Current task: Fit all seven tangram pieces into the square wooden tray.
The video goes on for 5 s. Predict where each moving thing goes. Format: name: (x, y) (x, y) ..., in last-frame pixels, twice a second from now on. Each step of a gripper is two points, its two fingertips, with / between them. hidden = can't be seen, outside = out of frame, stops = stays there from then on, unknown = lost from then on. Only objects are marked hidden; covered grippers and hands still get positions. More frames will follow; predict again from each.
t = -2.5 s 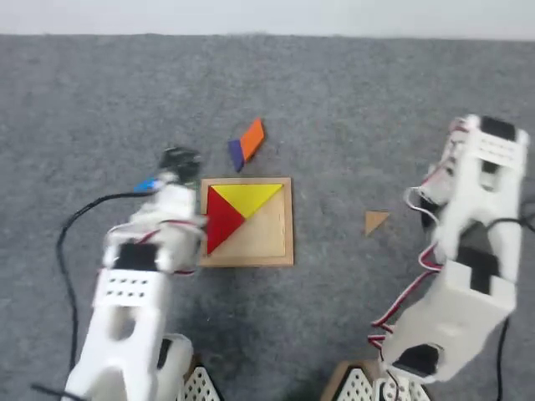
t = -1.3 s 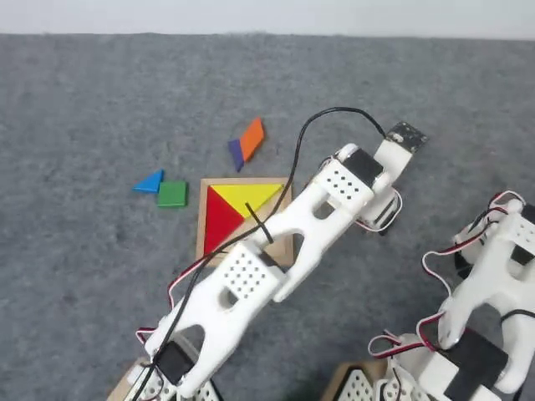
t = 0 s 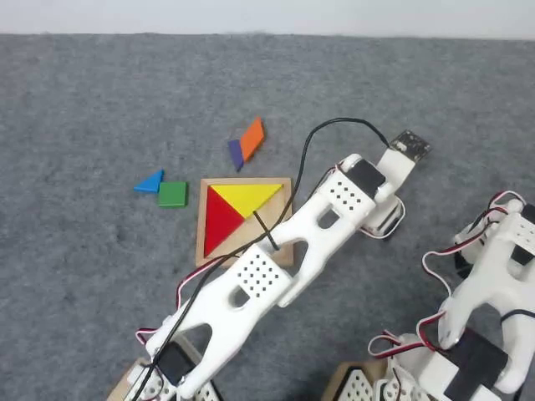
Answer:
left gripper: (364, 211)/(383, 229) (364, 211)/(382, 228) (367, 211)/(383, 231) (368, 211)/(383, 232) (368, 210)/(383, 235) (366, 210)/(381, 241) (366, 210)/(380, 244) (370, 211)/(378, 232) (330, 226)/(337, 244) (281, 243)/(286, 262) (232, 255)/(237, 275)
right gripper: (463, 275)/(471, 268) (463, 275)/(471, 268) (463, 275)/(471, 268) (464, 276)/(472, 269) (469, 279)/(478, 273) stops

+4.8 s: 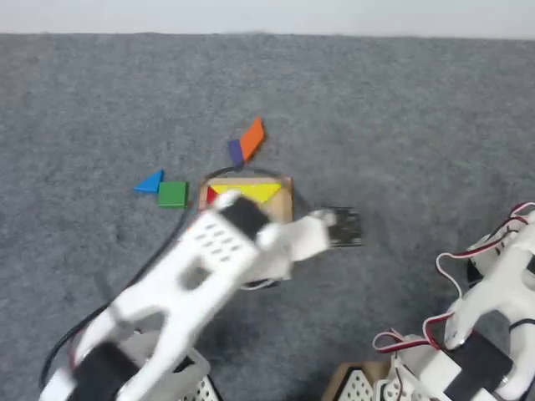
left gripper: (251, 254)/(256, 273) (229, 250)/(234, 270) (229, 243)/(234, 262) (230, 235)/(235, 254) (231, 230)/(237, 249) (232, 227)/(237, 248) (226, 217)/(236, 241) (233, 213)/(245, 232) (238, 212)/(251, 228) (235, 224)/(247, 238) (240, 231)/(251, 244)

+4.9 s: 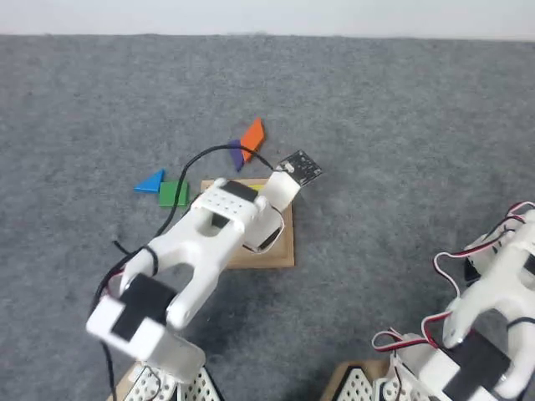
green square: (173, 194) (173, 194) (173, 194) (173, 194) hidden hidden (173, 194) (175, 195) (176, 197) (178, 201) (179, 205)
left gripper: (240, 231)/(251, 244) (236, 231)/(247, 243) (221, 233)/(233, 246) (210, 221)/(225, 238) (177, 201)/(201, 226) (157, 185)/(184, 216) (157, 179)/(180, 213) (162, 179)/(181, 219) (166, 180)/(180, 224) (168, 185)/(177, 225) (163, 183)/(170, 224)

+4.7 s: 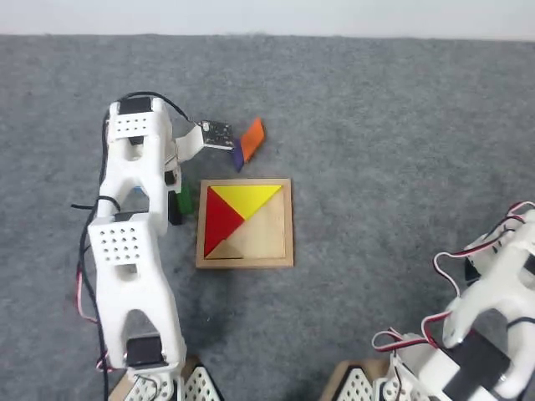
green square: (179, 202) (179, 207) (180, 207) hidden hidden hidden (177, 212) (177, 214) (178, 216) (177, 231) (179, 234)
left gripper: (168, 187)/(176, 224) (159, 180)/(166, 224) (164, 190)/(172, 236) (178, 190)/(188, 231) (172, 189)/(181, 223) (166, 187)/(174, 215) (164, 188)/(171, 213) (166, 193)/(175, 222) (168, 198)/(179, 231) (168, 211)/(176, 236) (167, 220)/(175, 243)

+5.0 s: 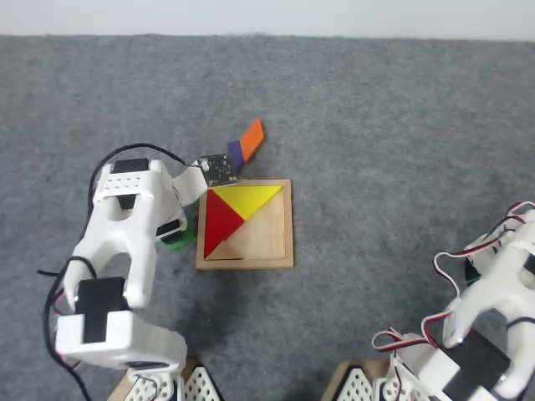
green square: (179, 234) (177, 252) (179, 274) (180, 278) (181, 283) (181, 301) (179, 309) (180, 308) (181, 299) hidden hidden
left gripper: (167, 220)/(175, 243) (168, 236)/(173, 259) (168, 256)/(173, 278) (169, 263)/(174, 287) (169, 267)/(174, 291) (166, 287)/(173, 314) (169, 295)/(173, 324) (172, 294)/(175, 322) (171, 284)/(175, 312) (163, 268)/(171, 294) (156, 251)/(170, 273)

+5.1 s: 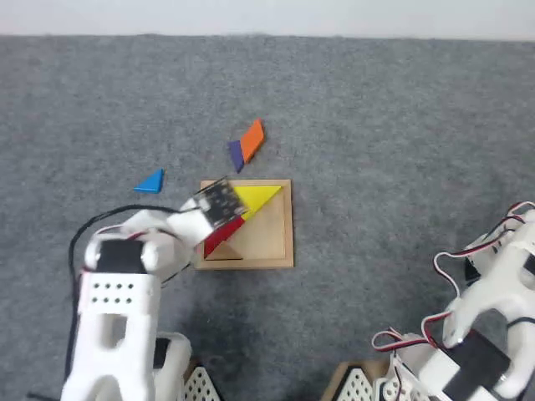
green square: hidden hidden hidden hidden hidden (249, 226) (251, 231) (248, 237) (244, 243) hidden hidden
left gripper: (155, 248)/(170, 270) (217, 219)/(235, 240) (241, 218)/(259, 238) (241, 217)/(261, 238) (233, 209)/(262, 238) (226, 190)/(252, 212) (235, 191)/(253, 206) (238, 206)/(254, 220) (242, 221)/(255, 233) (240, 234)/(252, 245) (238, 237)/(250, 249)

